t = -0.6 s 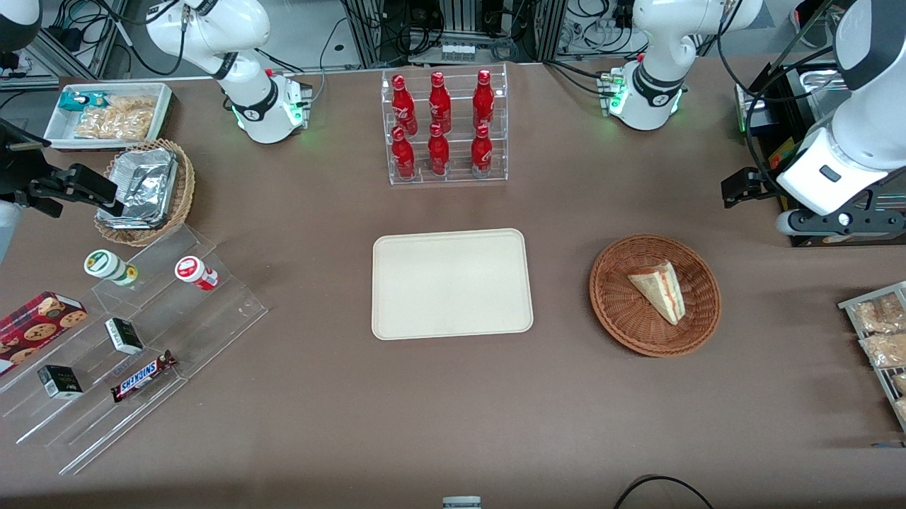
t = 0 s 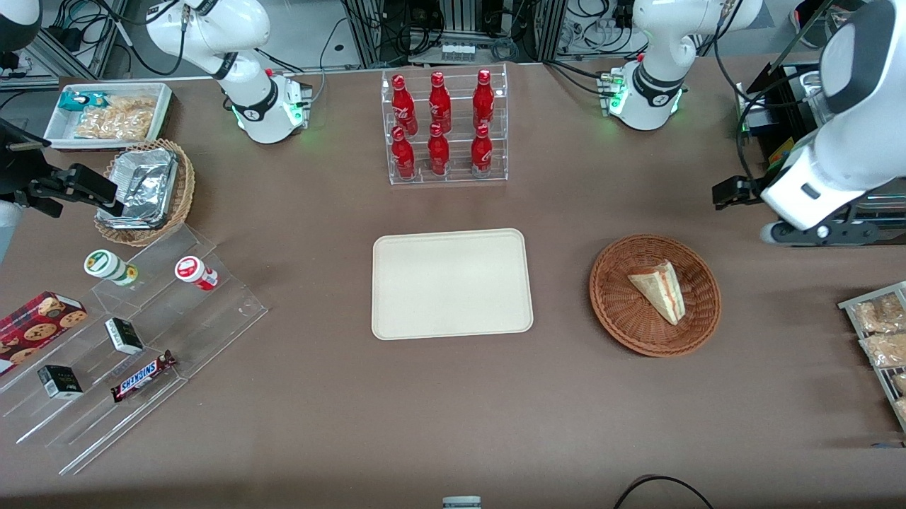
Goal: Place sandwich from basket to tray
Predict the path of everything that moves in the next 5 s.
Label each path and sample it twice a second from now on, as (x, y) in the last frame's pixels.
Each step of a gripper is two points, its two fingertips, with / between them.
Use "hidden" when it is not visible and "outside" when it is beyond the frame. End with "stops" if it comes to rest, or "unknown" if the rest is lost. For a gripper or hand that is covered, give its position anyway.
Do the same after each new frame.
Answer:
triangular sandwich: (660, 290) (660, 290) (660, 290) (660, 290) (661, 294) (662, 296) (656, 292) (621, 285) (542, 286) (483, 282) (465, 281)
gripper: (720, 204)/(775, 204) (692, 229)/(741, 229) (670, 252)/(712, 248) (664, 267)/(700, 250) (655, 282)/(684, 260) (648, 284)/(672, 265) (662, 279)/(668, 274) (620, 266)/(626, 264) (540, 263)/(546, 263) (472, 262)/(478, 261) (454, 263)/(460, 262)

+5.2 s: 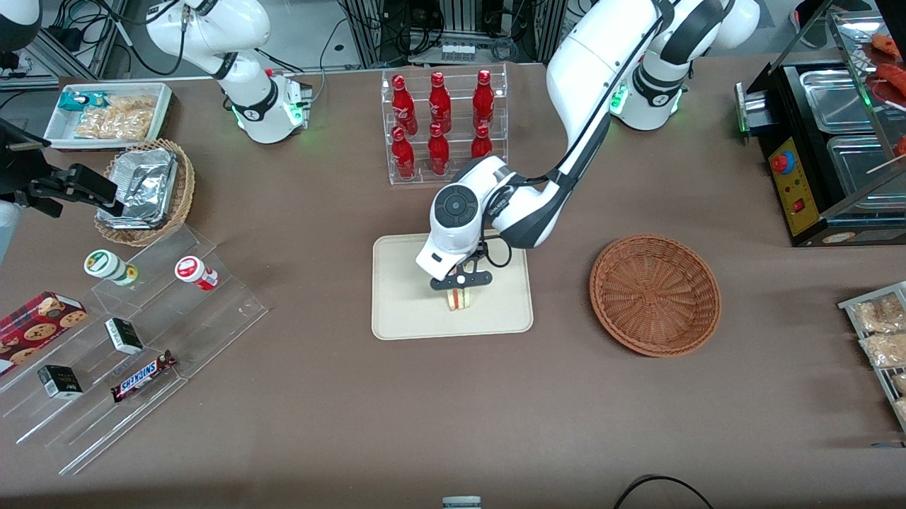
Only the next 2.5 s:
gripper: (451, 265)/(463, 263) (440, 257)/(480, 251) (488, 244)/(532, 236) (600, 247)/(650, 242) (706, 211)/(761, 213) (740, 198)/(798, 201)

